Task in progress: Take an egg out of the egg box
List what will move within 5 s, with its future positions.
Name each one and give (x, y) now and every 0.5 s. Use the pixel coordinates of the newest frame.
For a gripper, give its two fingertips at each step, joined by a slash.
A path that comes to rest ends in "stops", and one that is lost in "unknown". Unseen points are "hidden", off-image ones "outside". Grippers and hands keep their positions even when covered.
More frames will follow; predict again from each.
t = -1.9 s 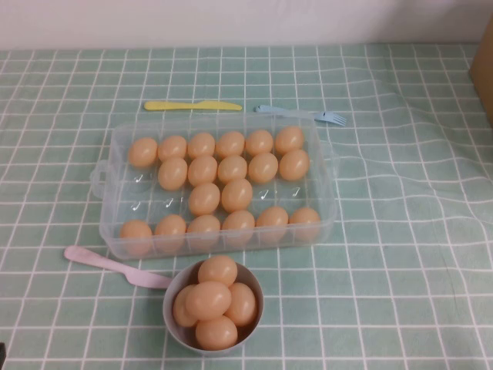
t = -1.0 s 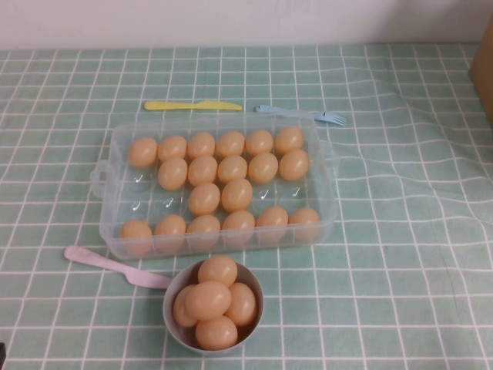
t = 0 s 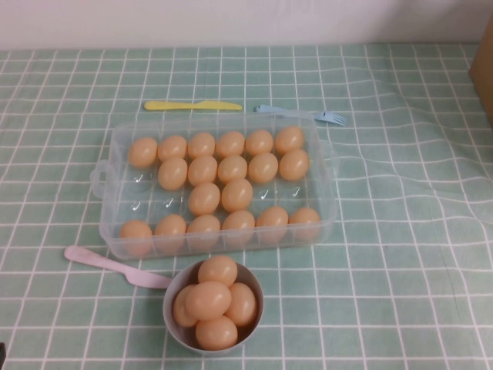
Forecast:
robot's right gripper: outside outside (400, 248)/(400, 248) (297, 190)/(307, 183) (294, 190)/(313, 172) (276, 201)/(295, 180) (298, 208)/(316, 188) (301, 207)/(321, 189) (296, 220)/(321, 197) (292, 215)/(316, 192) (294, 205)/(315, 185)

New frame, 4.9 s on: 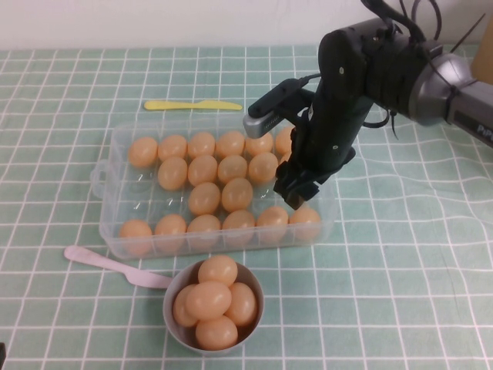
robot's right gripper: (293, 201)/(315, 181) (294, 209)/(316, 189) (294, 216)/(315, 196) (294, 216)/(315, 197) (293, 221)/(314, 202) (292, 221)/(317, 199) (292, 221)/(318, 199) (279, 190)/(305, 168) (286, 192)/(305, 165) (304, 212)/(312, 185) (307, 211)/(312, 184)

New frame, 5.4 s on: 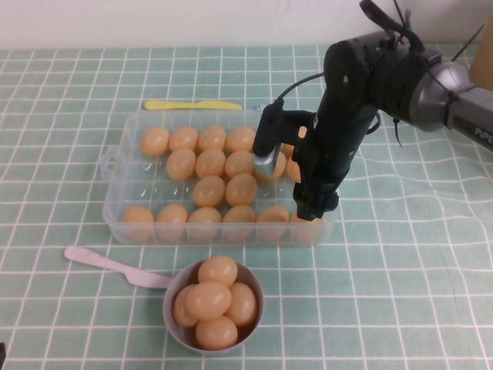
brown egg: (307, 223) (307, 223) (307, 223) (307, 224) (308, 224) (309, 216) (307, 185) (293, 188) (266, 249) (249, 275) (248, 273)
robot's right gripper: (305, 213)/(311, 186) (312, 218)/(318, 191) (311, 223)/(313, 193) (310, 223)/(312, 192) (306, 230)/(309, 202) (306, 228)/(308, 207) (303, 210)/(305, 188) (292, 159)/(306, 137) (257, 276)/(275, 251) (236, 277)/(260, 260) (236, 279)/(260, 263)

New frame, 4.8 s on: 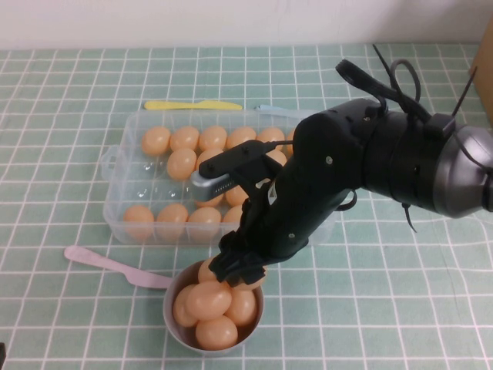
brown egg: (247, 272) (249, 274) (248, 275) (254, 285) (253, 293) (251, 297) stops
robot's right gripper: (234, 274)/(258, 258) (237, 275)/(260, 259) (234, 278)/(258, 261) (234, 283)/(261, 264) (232, 284)/(263, 264) (228, 278)/(259, 257) (222, 258)/(253, 237) (277, 213)/(280, 211) (388, 289)/(388, 289) outside outside

